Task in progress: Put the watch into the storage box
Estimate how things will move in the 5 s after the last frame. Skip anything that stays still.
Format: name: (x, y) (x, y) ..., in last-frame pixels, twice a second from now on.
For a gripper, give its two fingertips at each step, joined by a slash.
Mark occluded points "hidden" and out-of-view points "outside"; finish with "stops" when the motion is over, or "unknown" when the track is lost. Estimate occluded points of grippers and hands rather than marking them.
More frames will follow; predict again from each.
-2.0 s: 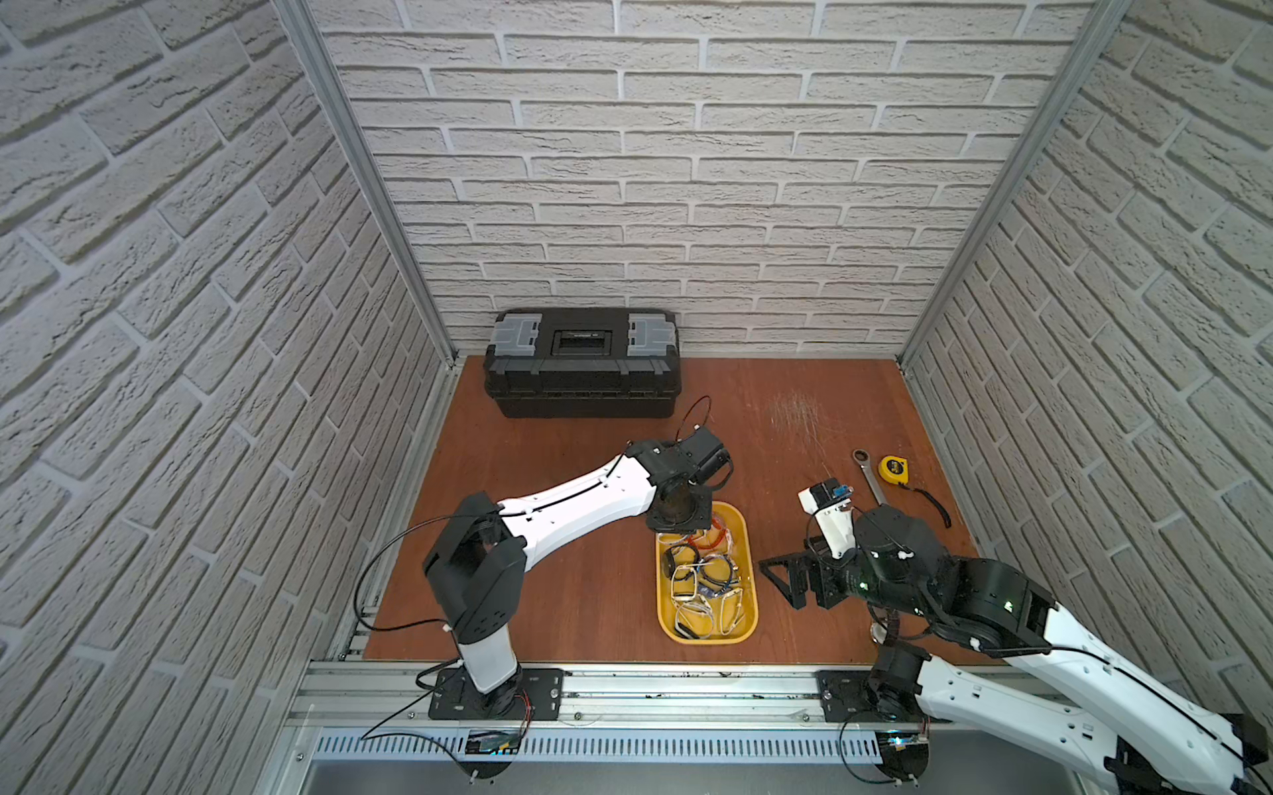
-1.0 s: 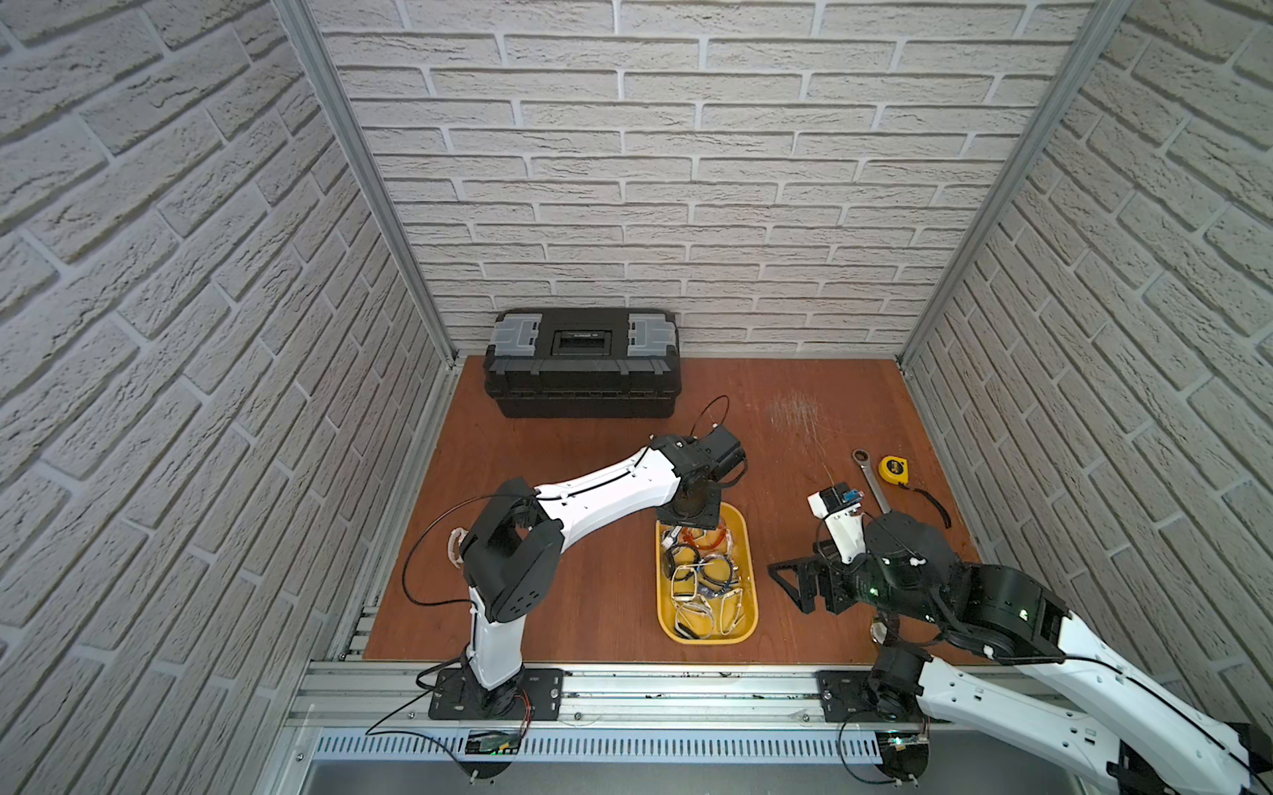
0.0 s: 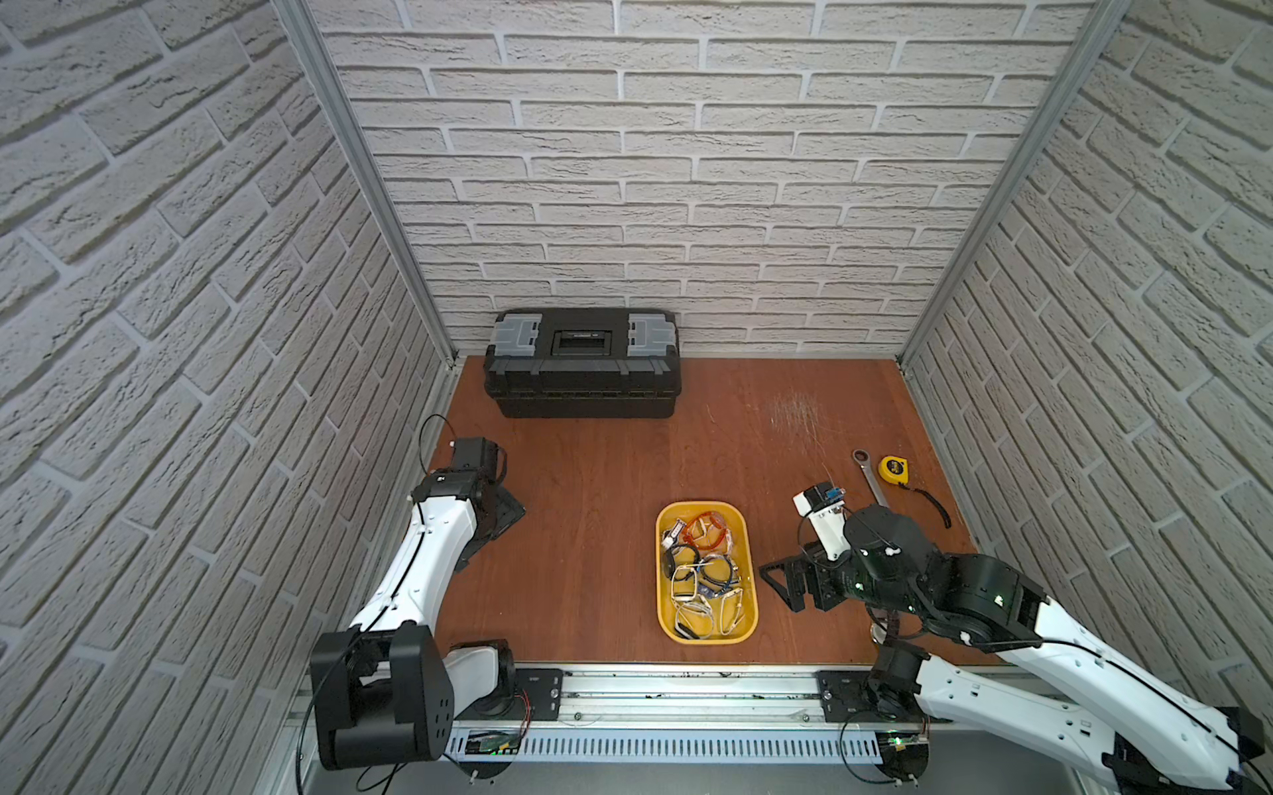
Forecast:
pale pink watch: hidden hidden (461, 551) (473, 543) (533, 526) (631, 534) (635, 549) (638, 563) stops
robot's left gripper: (463, 556)/(505, 520) (455, 564)/(493, 529) (458, 556)/(491, 527) (477, 540)/(486, 532) (534, 511)/(541, 507) (653, 532)/(664, 534) (640, 542)/(665, 546) (610, 552)/(646, 540) (629, 555)/(656, 531) stops
robot's right gripper: (761, 571)/(805, 550) (749, 569)/(793, 548) (747, 569)/(791, 548) (743, 565)/(787, 545) (749, 559)/(793, 541) (790, 552)/(842, 544) (807, 553)/(859, 548) (796, 555)/(848, 549) (800, 560)/(851, 553) stops

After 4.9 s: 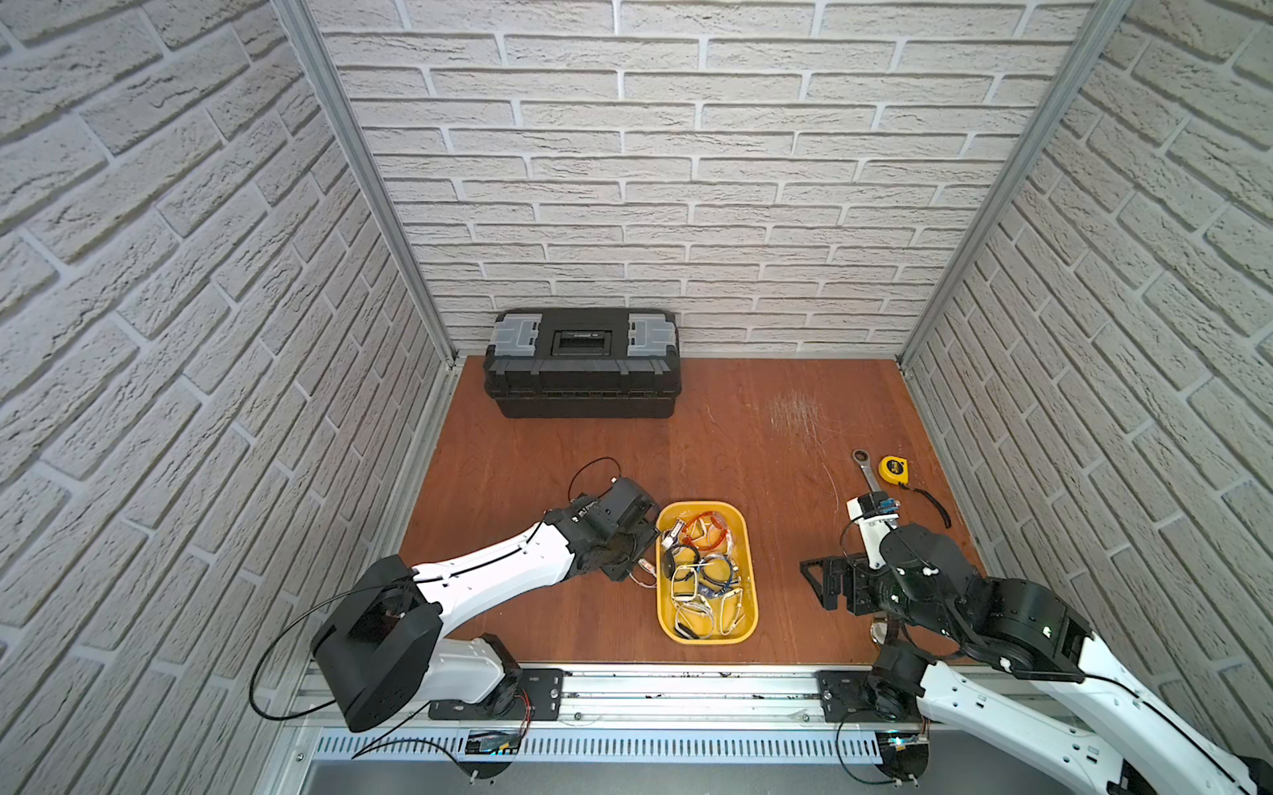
pale pink watch: (640, 572) (640, 572) (640, 572) (639, 574) (639, 575) (689, 581) (721, 589) (728, 601) stops
robot's left gripper: (631, 559)/(651, 532) (599, 550)/(623, 525) (607, 582)/(633, 566) (621, 582)/(630, 578) (615, 568)/(618, 568) (669, 543)/(672, 544) (720, 583)/(721, 585) (712, 563)/(739, 585) (616, 457)/(670, 465) (436, 517)/(487, 492) (466, 484)/(514, 474)
robot's right gripper: (803, 566)/(854, 559) (786, 566)/(835, 558) (785, 565)/(834, 557) (791, 567)/(840, 559) (792, 569)/(841, 560) (794, 567)/(843, 558) (809, 572)/(859, 564) (813, 570)/(863, 562) (800, 527)/(855, 525) (834, 486)/(889, 494) (808, 472)/(857, 471)

